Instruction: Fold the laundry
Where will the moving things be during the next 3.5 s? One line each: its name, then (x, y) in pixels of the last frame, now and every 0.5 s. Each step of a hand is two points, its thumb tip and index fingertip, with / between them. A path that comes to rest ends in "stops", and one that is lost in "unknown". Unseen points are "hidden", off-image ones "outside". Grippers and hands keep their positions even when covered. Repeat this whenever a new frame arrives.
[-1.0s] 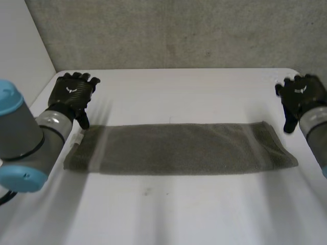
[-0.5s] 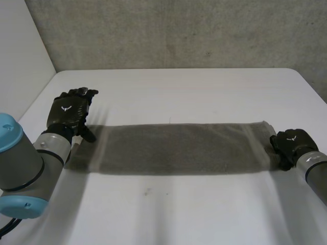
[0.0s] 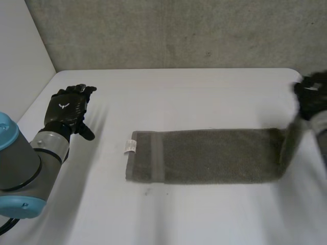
gray towel: (214, 155) (186, 154) (186, 154) (186, 154) (186, 154) (180, 153) (162, 155) (162, 155)
left robot hand: (92, 138)/(96, 89) (95, 141)/(99, 92) (114, 145)/(121, 94) (133, 149)/(144, 96) (131, 151)/(140, 99) (127, 149)/(136, 97) (121, 141)/(126, 89) (146, 148)/(153, 95)
right robot hand: (302, 115)/(295, 91) (144, 167)/(133, 151) (191, 158)/(180, 135) (239, 150)/(227, 118) (246, 179)/(238, 150) (225, 166)/(217, 144) (154, 169)/(139, 144) (198, 154)/(189, 108)

